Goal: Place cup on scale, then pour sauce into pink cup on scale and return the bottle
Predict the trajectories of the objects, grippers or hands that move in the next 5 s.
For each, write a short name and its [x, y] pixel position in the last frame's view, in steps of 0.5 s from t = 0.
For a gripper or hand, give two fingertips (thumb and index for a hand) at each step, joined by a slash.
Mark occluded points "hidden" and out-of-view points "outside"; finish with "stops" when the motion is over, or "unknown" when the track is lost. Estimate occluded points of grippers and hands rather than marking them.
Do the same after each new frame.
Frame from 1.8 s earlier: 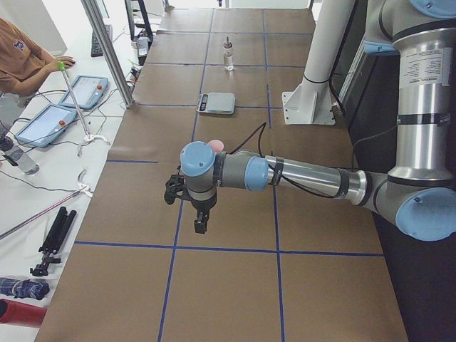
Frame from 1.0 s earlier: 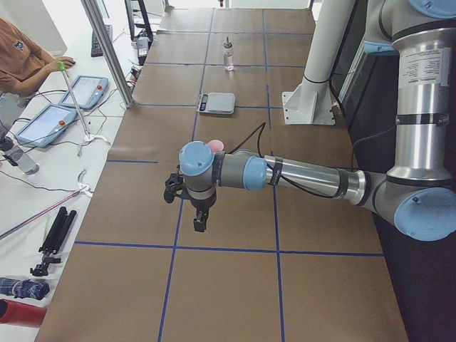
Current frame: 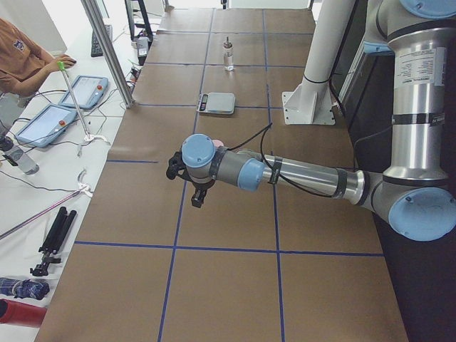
pink cup: [216, 150] [216, 150] [216, 150] [216, 150] [216, 150] [216, 150] [218, 133] [221, 112] [223, 93] [218, 93] [218, 94]
hand on the left: [67, 61]/[74, 63] [57, 58]/[61, 60] [52, 57]/[56, 59] [52, 57]/[55, 59] [51, 57]/[55, 58] outside outside outside outside outside outside
hand on the right: [68, 58]/[74, 60] [56, 55]/[60, 57] outside outside outside outside outside outside outside outside outside
robot's left gripper: [201, 202]/[210, 180] [207, 177]/[213, 157] [212, 161]/[217, 143] [214, 159]/[219, 143] [213, 160]/[217, 147] [213, 159]/[216, 149] [215, 154]/[215, 153] [215, 120]/[216, 120] [223, 97]/[223, 96] stops

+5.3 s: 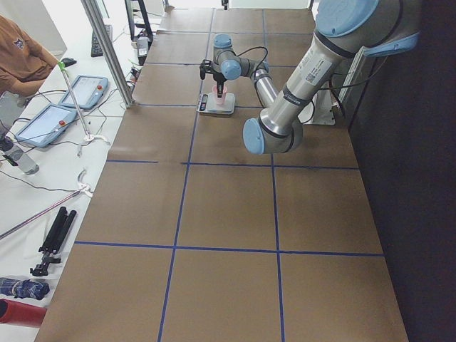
robot's left gripper: [220, 97]/[220, 97] [220, 98]/[220, 94] [223, 91]/[223, 83] [223, 93]/[224, 84] [223, 94]/[223, 85] [223, 94]/[223, 85] [222, 95]/[223, 85] [219, 100]/[220, 89] [204, 124]/[209, 114] [195, 151]/[203, 141] [192, 163]/[201, 154]
robot's right gripper: [227, 10]/[225, 6] [228, 10]/[225, 7] [227, 14]/[223, 11] [223, 28]/[221, 26] [231, 33]/[228, 33] [243, 40]/[238, 38] [245, 49]/[241, 44] [244, 55]/[242, 48] [240, 58]/[239, 51] [238, 60]/[236, 52] [235, 60]/[235, 52]

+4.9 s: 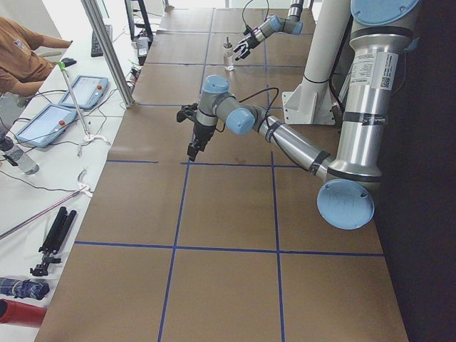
clear glass sauce bottle: [228, 56] [228, 56] [228, 56] [228, 56] [228, 56] [228, 56] [228, 56] [227, 56] [223, 57] [216, 60] [211, 62]
robot's right gripper: [236, 60]/[235, 52] [232, 63]/[232, 55] [231, 62]/[231, 54] [229, 63]/[229, 55] [228, 63]/[228, 55] [227, 63]/[227, 55] [225, 61]/[225, 55] [223, 60]/[223, 54] [220, 64]/[219, 57] [212, 73]/[211, 64] [208, 75]/[208, 66]

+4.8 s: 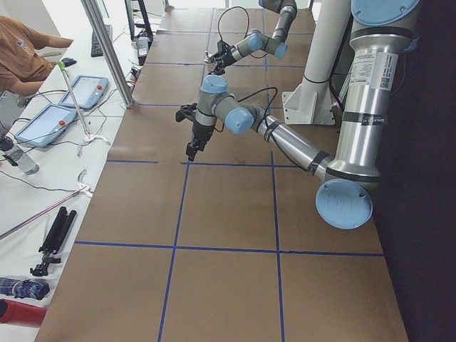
robot's right gripper: [209, 75]/[209, 66] [207, 73]/[206, 64] [208, 71]/[206, 61] [211, 72]/[208, 61] [214, 72]/[211, 61] [214, 71]/[211, 61] [213, 68]/[210, 59] [213, 66]/[209, 58] stops

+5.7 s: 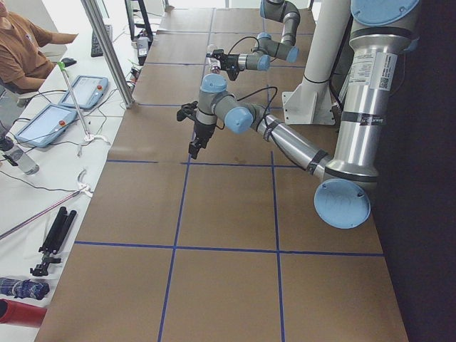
clear glass sauce bottle: [213, 61] [216, 60] [218, 59] [221, 58] [222, 55] stops
robot's left gripper: [194, 158]/[203, 148] [194, 157]/[203, 148] [194, 156]/[203, 147] [194, 156]/[203, 146] [194, 155]/[203, 145] [193, 150]/[202, 140] stops
robot's right gripper: [211, 64]/[208, 56] [213, 68]/[211, 57] [215, 72]/[213, 61] [218, 67]/[217, 58] [220, 60]/[220, 53] stops

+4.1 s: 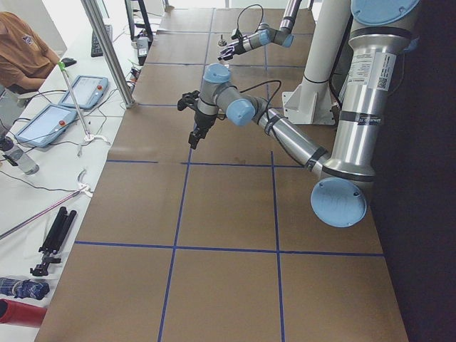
robot's right gripper: [220, 59]/[222, 53] [220, 59]/[222, 53] [220, 59]/[222, 53] [220, 60]/[222, 53] [221, 60]/[224, 52] [225, 57]/[227, 50] [227, 58]/[228, 51] [233, 62]/[234, 55] [242, 60]/[242, 53] [248, 53]/[246, 46] [240, 41]/[238, 35]

